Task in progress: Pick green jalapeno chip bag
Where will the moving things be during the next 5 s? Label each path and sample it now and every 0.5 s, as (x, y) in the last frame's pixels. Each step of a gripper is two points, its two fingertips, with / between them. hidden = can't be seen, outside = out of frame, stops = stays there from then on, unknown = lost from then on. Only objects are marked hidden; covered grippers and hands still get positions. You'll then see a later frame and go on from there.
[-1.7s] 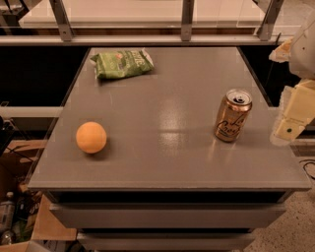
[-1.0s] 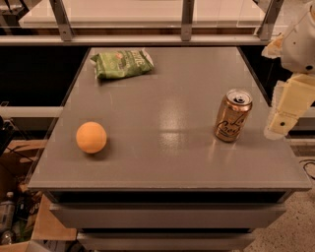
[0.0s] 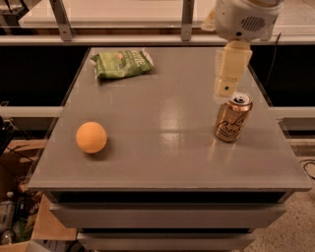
robot gripper: (221, 100)/(203, 28) (205, 95)/(189, 24) (195, 90)/(184, 19) (184, 83)/(178, 11) (164, 68)/(159, 1) (154, 70)/(152, 3) (145, 71)/(145, 5) (137, 76)/(138, 10) (131, 87)/(129, 23) (125, 92)/(121, 31) (122, 90)/(121, 31)

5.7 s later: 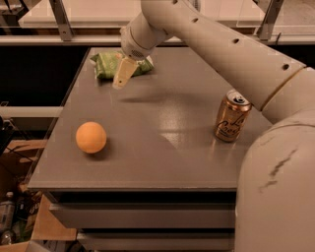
green jalapeno chip bag: (122, 64) (122, 64) (122, 64) (122, 64) (122, 64) (121, 65) (119, 66) (118, 63) (116, 59) (114, 52) (115, 43)
copper LaCroix can: (233, 116) (233, 116) (233, 116) (233, 116) (233, 113) (234, 110) (236, 106) stops
robot gripper: (117, 87)/(121, 31) (109, 86)/(116, 32) (101, 85)/(111, 34) (100, 86)/(113, 39) (101, 86)/(114, 45) (104, 83)/(113, 53) (106, 77)/(112, 57) (110, 68)/(112, 54) (109, 59)/(109, 48) (107, 50)/(107, 39) (110, 41)/(109, 29)

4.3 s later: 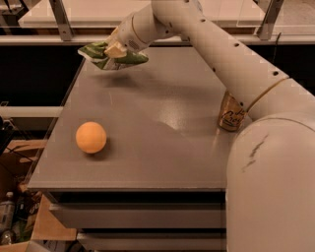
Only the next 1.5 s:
green jalapeno chip bag: (113, 56) (115, 46) (116, 37) (117, 31)
robot gripper: (106, 53)/(106, 42) (109, 44)/(108, 32) (111, 35)/(110, 22) (113, 29)/(111, 16)

